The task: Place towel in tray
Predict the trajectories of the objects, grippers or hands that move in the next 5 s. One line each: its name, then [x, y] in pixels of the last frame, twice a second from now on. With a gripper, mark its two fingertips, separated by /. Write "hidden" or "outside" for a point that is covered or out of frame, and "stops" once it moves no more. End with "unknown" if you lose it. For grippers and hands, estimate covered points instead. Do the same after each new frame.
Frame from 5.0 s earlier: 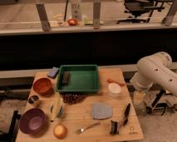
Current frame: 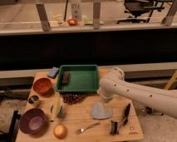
robot's right gripper: [106, 109]/[98, 91] [105, 108]/[96, 91] [105, 108]/[96, 92] [104, 108]/[95, 92] [104, 109]/[95, 94] [104, 110]/[95, 95] [104, 111]/[96, 95] [105, 115]/[98, 99] [103, 112]/[100, 105] [102, 109]/[102, 108] [104, 106]/[103, 105]

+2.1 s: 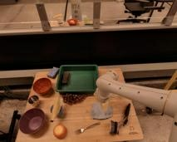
gray towel: [102, 111] [102, 111] [102, 111] [102, 112] [103, 111] [103, 111] [104, 109] [102, 106] [100, 103] [99, 99] [97, 96]
robot's right gripper: [104, 109]/[95, 94] [104, 110]/[95, 95] [105, 111]/[97, 95] [104, 115]/[98, 101] [102, 111]/[100, 106] [102, 109]/[102, 108] [104, 106]/[103, 104] [102, 101]/[102, 100] [100, 95]/[100, 94] [99, 90]/[99, 89] [97, 85]/[97, 84]

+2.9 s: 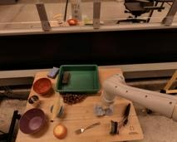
gray towel: [104, 110] [102, 107] [101, 103] [99, 100] [97, 97] [96, 94] [94, 90] [92, 87] [91, 84] [89, 80] [87, 77]
robot's right gripper: [104, 106]/[103, 105] [103, 102]/[102, 101] [101, 97]/[100, 96] [99, 91]/[99, 90] [98, 86]/[97, 85] [96, 82]/[96, 81] [94, 78]/[94, 77] [92, 75]/[91, 74] [90, 74]/[90, 73] [89, 74]/[88, 73] [88, 75]/[87, 74]

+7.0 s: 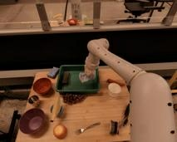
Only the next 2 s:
gray towel: [87, 77] [87, 76] [87, 76] [87, 80] [87, 84]
robot's right gripper: [88, 74]/[87, 73] [87, 73]/[87, 72] [88, 74]/[86, 72] [90, 77]/[82, 69] [91, 79]/[80, 67]

